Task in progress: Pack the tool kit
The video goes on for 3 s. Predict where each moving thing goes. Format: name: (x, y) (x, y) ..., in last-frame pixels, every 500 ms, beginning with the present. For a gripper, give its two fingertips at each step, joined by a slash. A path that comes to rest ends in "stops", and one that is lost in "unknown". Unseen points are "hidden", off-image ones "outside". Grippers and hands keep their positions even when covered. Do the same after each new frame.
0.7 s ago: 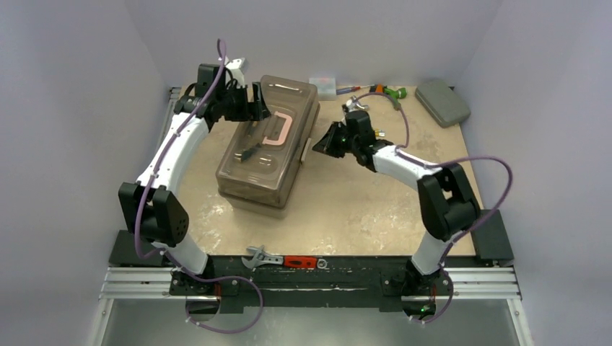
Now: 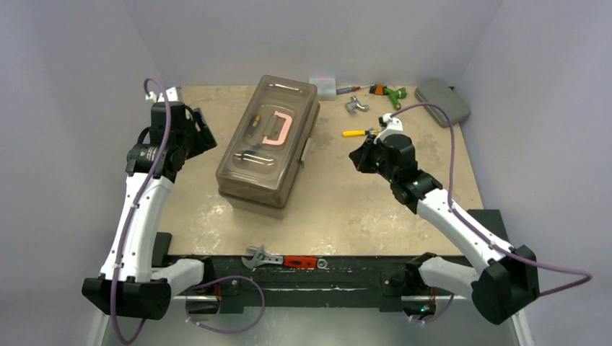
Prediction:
translucent brown toolbox with pink handle: (269, 141) (269, 141) (288, 134) stops
robot's left gripper: (191, 147)/(211, 139) (205, 204)/(217, 192) (213, 182)/(230, 170) (193, 193)/(218, 180) (189, 173)/(216, 166) (196, 165)/(222, 161) (200, 159)/(227, 158)
robot's right gripper: (349, 153)/(349, 153) (360, 158)/(360, 158) (368, 157)/(369, 157) (372, 164)/(397, 166) (394, 167)/(421, 171) (396, 155)/(421, 159) (395, 157)/(421, 161)

